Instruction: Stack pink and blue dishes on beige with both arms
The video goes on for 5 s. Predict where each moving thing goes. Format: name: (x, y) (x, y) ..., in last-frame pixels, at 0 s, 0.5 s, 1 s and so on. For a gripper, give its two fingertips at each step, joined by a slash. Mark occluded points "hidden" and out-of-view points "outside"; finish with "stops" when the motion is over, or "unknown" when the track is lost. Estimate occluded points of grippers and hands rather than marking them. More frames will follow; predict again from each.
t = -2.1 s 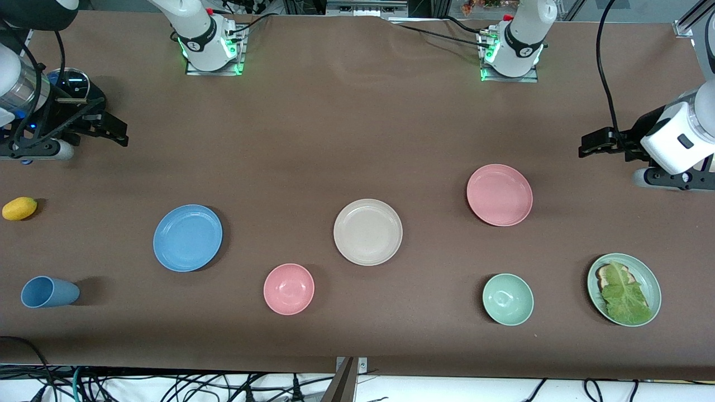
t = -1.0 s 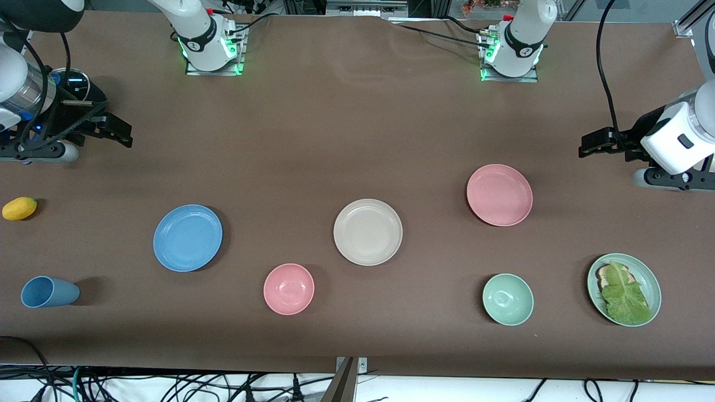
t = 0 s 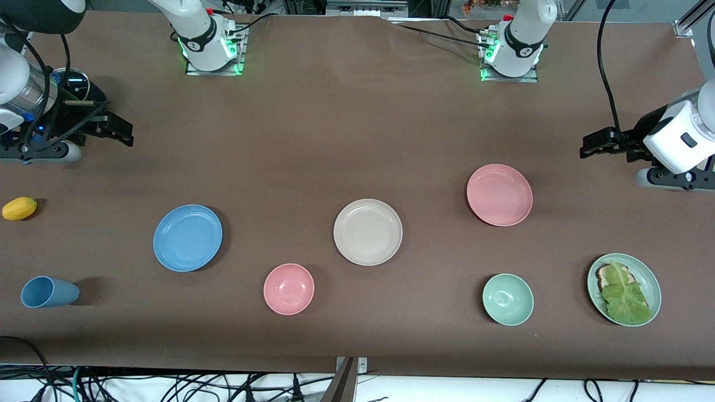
robot's left gripper: (583, 153)/(625, 157) (575, 180)/(616, 184) (551, 199)/(587, 201) (533, 215)/(564, 215) (537, 218)/(563, 219) (532, 219)/(555, 223) (534, 210)/(560, 215) (523, 198)/(546, 204) (521, 198)/(542, 203) (518, 194)/(538, 199) (520, 195)/(531, 198)

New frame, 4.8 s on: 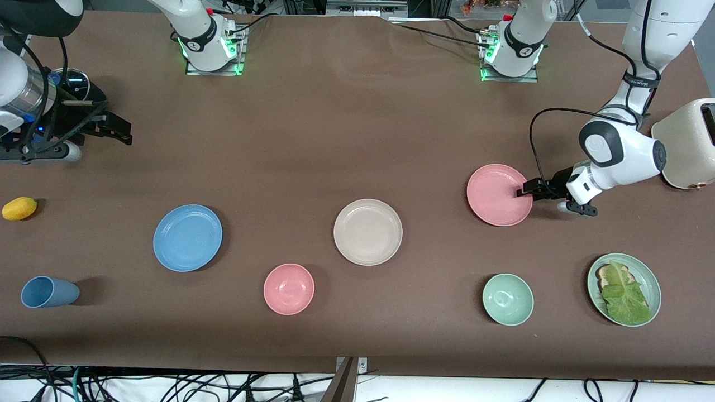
pink plate: (499, 194) (500, 193) (475, 200) (448, 206) (409, 215) (369, 224) (368, 229) stops
blue plate: (188, 238) (188, 238) (188, 238) (188, 238) (188, 238) (188, 238) (188, 238) (188, 239) (197, 242) (239, 234) (280, 226)
robot's left gripper: (517, 194)/(534, 198) (525, 197)/(527, 197) (525, 200)/(526, 200) (489, 210)/(491, 211) (440, 218)/(441, 218) (395, 219)/(396, 219) (396, 225)/(398, 225) (393, 228)/(408, 227) (415, 227)/(436, 228) (476, 225)/(508, 228) (525, 213)/(561, 217)
robot's right gripper: (85, 141)/(128, 141) (83, 143)/(126, 143) (84, 155)/(127, 155) (94, 165)/(135, 166) (88, 201)/(125, 200) (118, 237)/(151, 235) (137, 249)/(166, 248) (151, 245)/(165, 245) (158, 242)/(161, 242) (168, 226)/(169, 226) (217, 220)/(219, 220)

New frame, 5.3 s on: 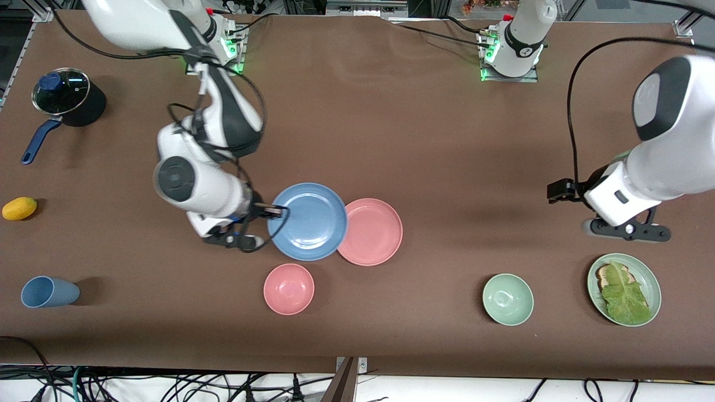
blue plate: (307, 221) (330, 223) (353, 226) (363, 228) stops
robot's left gripper: (551, 199)/(593, 204) (605, 166)/(653, 167) (593, 162)/(639, 164) (587, 170)/(632, 172) (585, 175)/(629, 177) (583, 176)/(628, 179) (591, 175)/(637, 178) stops
robot's right gripper: (269, 215)/(270, 215) (321, 208)/(322, 209) (329, 211)/(330, 211) (331, 215)/(333, 216) (338, 212)/(339, 212) (333, 210)/(343, 216) (298, 217)/(323, 227) (203, 216)/(238, 225) (133, 176)/(176, 176) (93, 149)/(136, 149) (94, 143)/(136, 143)

